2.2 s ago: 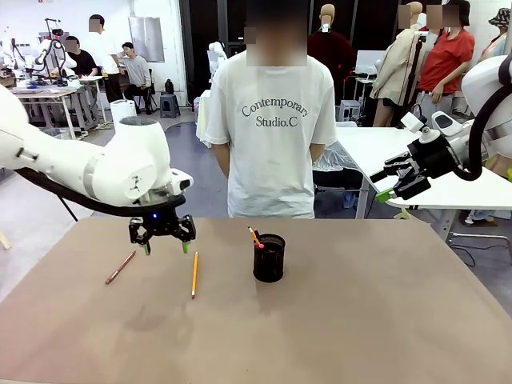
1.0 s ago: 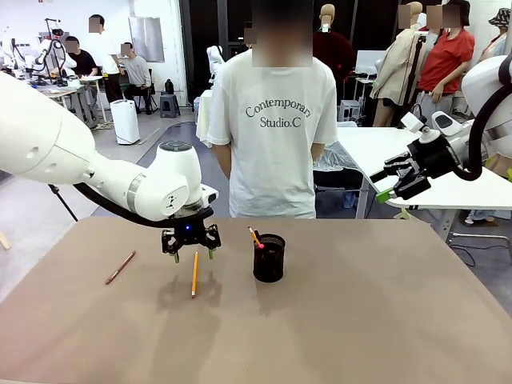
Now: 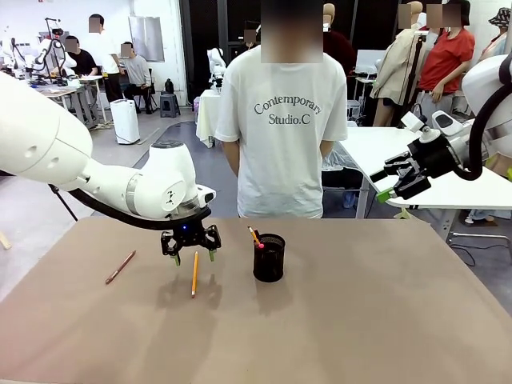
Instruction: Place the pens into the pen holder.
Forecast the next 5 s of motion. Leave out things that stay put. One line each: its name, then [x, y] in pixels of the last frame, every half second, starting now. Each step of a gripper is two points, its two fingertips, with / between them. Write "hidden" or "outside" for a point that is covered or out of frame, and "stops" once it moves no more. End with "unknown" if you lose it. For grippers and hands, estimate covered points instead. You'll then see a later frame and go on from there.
yellow pencil: [194, 274] [194, 274] [194, 274] [194, 274] [194, 274] [194, 274] [192, 274] [201, 274] [202, 260] [214, 241] [220, 232]
robot's left gripper: [212, 260]/[181, 263] [212, 260]/[181, 263] [212, 260]/[181, 263] [211, 261]/[181, 263] [210, 259]/[180, 261] [205, 263]/[183, 263] [198, 263]/[191, 263] [202, 263]/[200, 264] [208, 249]/[206, 250] [222, 226]/[220, 226] [232, 210]/[230, 210]

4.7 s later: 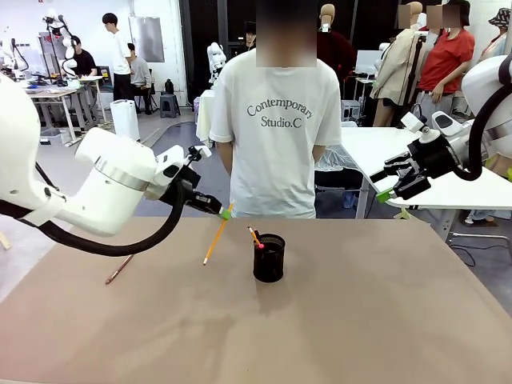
yellow pencil: [219, 233] [220, 231] [222, 230] [250, 200] [261, 189] [263, 190] [267, 198] [269, 221] [267, 250] stops
robot's left gripper: [228, 215]/[227, 215] [231, 213]/[229, 213] [231, 213]/[229, 213] [256, 184]/[254, 183] [263, 170]/[262, 170] [263, 174]/[262, 174] [268, 182]/[267, 181] [272, 199]/[271, 198] [274, 200]/[272, 194] [272, 203]/[268, 189] [270, 206]/[265, 189]

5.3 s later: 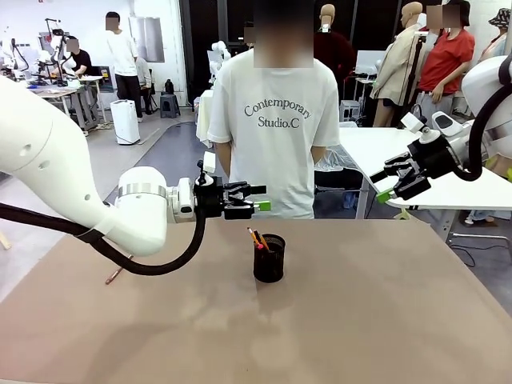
robot's left gripper: [270, 206]/[266, 189] [250, 207]/[242, 192] [213, 213]/[195, 197] [163, 228]/[140, 217] [154, 218]/[128, 211] [152, 226]/[127, 218] [153, 226]/[127, 218] [135, 233]/[109, 226] [128, 236]/[101, 231] [126, 244]/[99, 238] [125, 257]/[101, 250]

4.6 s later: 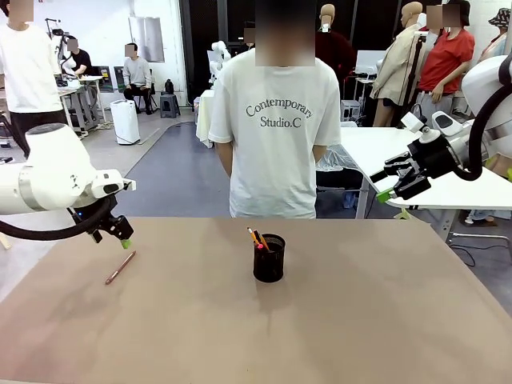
reddish-brown pen: [121, 268] [121, 268] [121, 268] [121, 268] [121, 268] [122, 268] [134, 260] [174, 221] [196, 185] [203, 184] [211, 191]
robot's left gripper: [126, 247]/[100, 241] [125, 259]/[101, 252] [133, 262]/[109, 255] [139, 260]/[116, 253] [137, 263]/[120, 258] [131, 261]/[126, 259] [142, 259]/[140, 259] [184, 209]/[183, 210] [199, 166]/[198, 166] [208, 175]/[208, 173] [208, 172]/[208, 171]

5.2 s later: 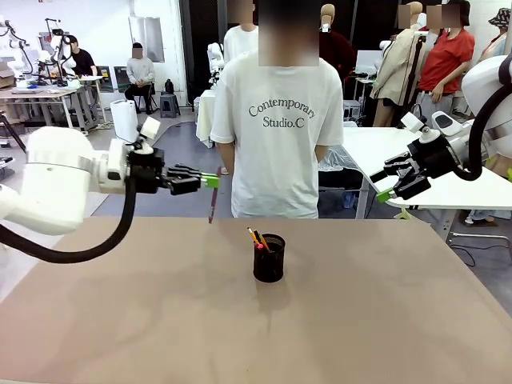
reddish-brown pen: [215, 194] [245, 203] [251, 219] [257, 235] [263, 251] stops
robot's left gripper: [218, 182]/[218, 180] [249, 196]/[249, 193] [262, 201]/[262, 198] [269, 202]/[269, 199] [269, 205]/[272, 198] [264, 209]/[270, 191] [257, 210]/[264, 188] [258, 212]/[266, 191] [246, 205]/[253, 188] [220, 195]/[227, 180] [189, 179]/[194, 164]

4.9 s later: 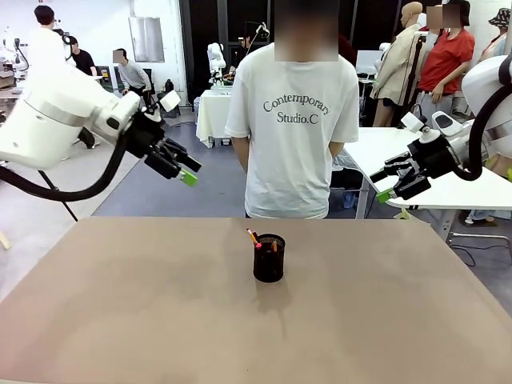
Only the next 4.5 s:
robot's left gripper: [194, 182]/[199, 168] [180, 177]/[185, 160] [170, 173]/[175, 155] stops

